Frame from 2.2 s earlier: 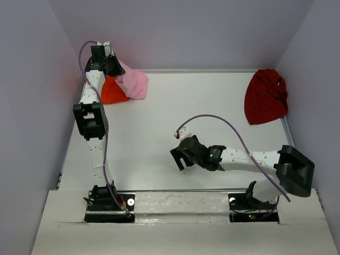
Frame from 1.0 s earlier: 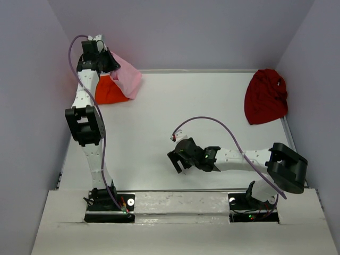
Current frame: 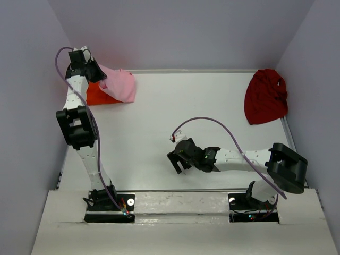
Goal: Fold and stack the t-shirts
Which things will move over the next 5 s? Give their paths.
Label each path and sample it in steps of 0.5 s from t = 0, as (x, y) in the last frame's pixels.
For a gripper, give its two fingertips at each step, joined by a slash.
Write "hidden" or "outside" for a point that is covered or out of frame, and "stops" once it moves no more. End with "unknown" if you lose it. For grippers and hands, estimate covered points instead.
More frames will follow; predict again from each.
pink t-shirt: (116, 84) (111, 84) (109, 88) (107, 89) (105, 91) stops
robot's left gripper: (106, 76)/(106, 76) (97, 78)/(97, 78) (95, 84)/(97, 83) (88, 87)/(100, 80) (75, 74)/(89, 66) (105, 64)/(123, 60) (127, 106)/(143, 106) (130, 106)/(145, 107) (130, 107)/(146, 108) stops
robot's right gripper: (175, 165)/(187, 155) (175, 165)/(187, 155) (175, 165)/(187, 155) (175, 165)/(187, 155) (175, 166)/(187, 156) (171, 159)/(184, 149) (175, 97)/(191, 95) (222, 79)/(237, 84) (242, 98)/(255, 104) (240, 114)/(253, 121) (244, 112)/(256, 118)

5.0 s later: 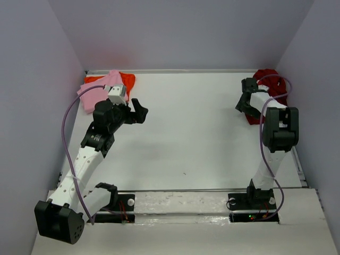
dark red t-shirt: (266, 97) (267, 97) (261, 95) (213, 124) (198, 133) stops
robot's right gripper: (244, 112)/(256, 118) (254, 116)/(254, 116) (233, 102)/(233, 102) (181, 109)/(181, 109) (183, 117)/(198, 115) (199, 146)/(211, 145) (189, 146)/(200, 144) (195, 142)/(195, 142) (201, 122)/(201, 122) (219, 96)/(219, 96) (203, 115)/(203, 115)

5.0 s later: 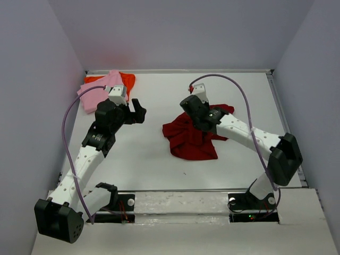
dark red t-shirt: (197, 132) (197, 132) (195, 131) (195, 131) (195, 131) (195, 131) (195, 131) (195, 130) (195, 129) (204, 130) (217, 133)
robot's right gripper: (205, 113)/(205, 113) (181, 122)/(181, 122) (171, 99)/(171, 99) (171, 110)/(180, 106) (176, 125)/(185, 121) (180, 127)/(185, 125) (186, 124)/(186, 124) (191, 112)/(191, 112) (224, 93)/(224, 93) (250, 87)/(250, 87) (250, 84)/(250, 84)

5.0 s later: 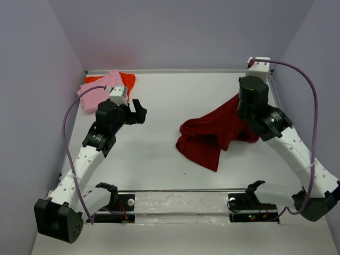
dark red t-shirt: (217, 133) (210, 134) (205, 133) stops
robot's right gripper: (250, 84)/(250, 84) (204, 93)/(204, 93) (196, 95)/(196, 95) (201, 110)/(208, 109) (207, 126)/(213, 125) (210, 128)/(210, 128) (218, 119)/(218, 119) (240, 108)/(243, 108) (231, 109)/(241, 110) (217, 132)/(226, 133) (215, 131)/(223, 133)

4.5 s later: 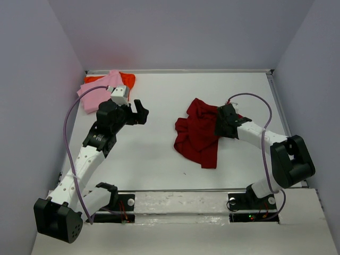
robot's right gripper: (217, 132)/(226, 134) (215, 131)/(224, 133) (218, 132)/(226, 133) (221, 132)/(221, 132) (219, 131)/(222, 131) (219, 125)/(223, 125) (219, 126)/(223, 126) (221, 126)/(221, 126) (216, 117)/(216, 117) (201, 123)/(201, 123) (196, 124)/(205, 123)

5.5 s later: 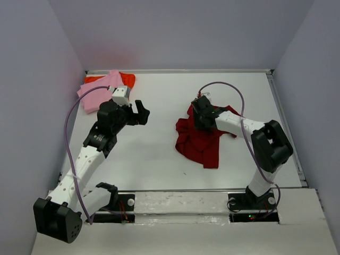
dark red t-shirt: (207, 131) (207, 131) (207, 131) (207, 131) (208, 130) (210, 129) (209, 131) (209, 131) (209, 131) (212, 128) (216, 121)
robot's left gripper: (132, 109)/(149, 111) (133, 109)/(149, 111) (133, 109)/(149, 111) (135, 110)/(151, 112) (163, 135)/(177, 137) (163, 132)/(177, 133) (137, 105)/(156, 106) (125, 106)/(144, 106) stops
robot's right gripper: (198, 125)/(207, 124) (207, 129)/(216, 128) (212, 133)/(215, 132) (214, 130)/(214, 130) (213, 92)/(213, 92) (217, 96)/(217, 96) (209, 107)/(209, 107) (197, 136)/(206, 135) (184, 136)/(199, 133) (179, 141)/(194, 138) (183, 124)/(198, 125)

